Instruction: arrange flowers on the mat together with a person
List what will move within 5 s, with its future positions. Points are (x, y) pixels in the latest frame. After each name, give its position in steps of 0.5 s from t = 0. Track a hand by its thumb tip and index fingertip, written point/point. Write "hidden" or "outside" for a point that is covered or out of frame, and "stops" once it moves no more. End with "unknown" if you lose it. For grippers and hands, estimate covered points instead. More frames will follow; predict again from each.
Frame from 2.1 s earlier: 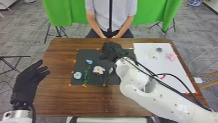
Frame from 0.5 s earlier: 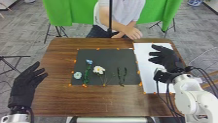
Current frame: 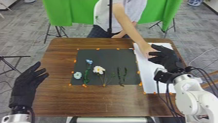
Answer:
white rose blossom: hidden (117, 64) (110, 69) (108, 71) stops
pink flower: hidden hidden hidden hidden hidden (171, 57) (171, 57) (171, 57) hidden (168, 59) (152, 50)
left robot hand: (35, 74)/(40, 63) (36, 74)/(41, 62) (36, 74)/(41, 62) (36, 74)/(42, 62) (36, 74)/(42, 62) (36, 74)/(42, 63) (37, 74)/(43, 62) (38, 73)/(44, 61) (40, 73)/(46, 61) stops
right robot hand: (148, 59)/(152, 45) (148, 60)/(151, 46) (148, 61)/(151, 46) (148, 61)/(151, 46) (153, 59)/(155, 45) (169, 57)/(165, 47) (169, 57)/(166, 52) (170, 58)/(167, 57) (170, 62)/(168, 60) (169, 61)/(166, 59) (155, 53)/(152, 49)
human hand on the left: (149, 57)/(154, 56) (115, 61)/(112, 63) (114, 59)/(111, 60) (119, 50)/(119, 52) (111, 30)/(111, 33) (109, 35)/(109, 38) (109, 33)/(109, 37) (109, 33)/(110, 36) (108, 34)/(109, 38) (109, 35)/(110, 38) (112, 35)/(112, 38)
human hand on the right: (113, 36)/(111, 38) (113, 35)/(111, 37) (113, 35)/(111, 37) (113, 35)/(111, 37) (113, 35)/(111, 37) (112, 35)/(110, 38) (106, 32)/(104, 36) (100, 29)/(97, 32) (95, 23)/(93, 25) stops

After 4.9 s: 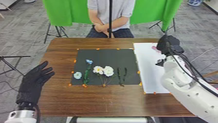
pink flower: (157, 49) (130, 55) (123, 64) (122, 67) stops
dark teal flower: hidden (159, 50) (159, 50) (159, 50) (159, 50) hidden (159, 50) (159, 50) (136, 64) (131, 71) (131, 71)
right robot hand: (161, 52)/(157, 48) (134, 57)/(130, 54) (127, 65)/(123, 62) (126, 68)/(121, 63) (134, 63)/(127, 54) (147, 58)/(145, 46) (150, 64)/(153, 51) (150, 66)/(154, 54) stops
human hand on the left: (112, 35)/(113, 38) (111, 35)/(111, 39) (109, 34)/(109, 38) (109, 34)/(109, 38) (109, 33)/(109, 37) (110, 33)/(110, 36) (112, 31)/(113, 35) (147, 46)/(151, 47) (133, 63)/(136, 64) (139, 45)/(143, 41) (108, 35)/(108, 38)
human hand on the right: (95, 23)/(94, 27) (96, 23)/(95, 27) (95, 23)/(94, 26) (95, 23)/(94, 27) (99, 28)/(97, 31) (107, 33)/(103, 36) (110, 35)/(106, 37) (112, 35)/(110, 37) stops

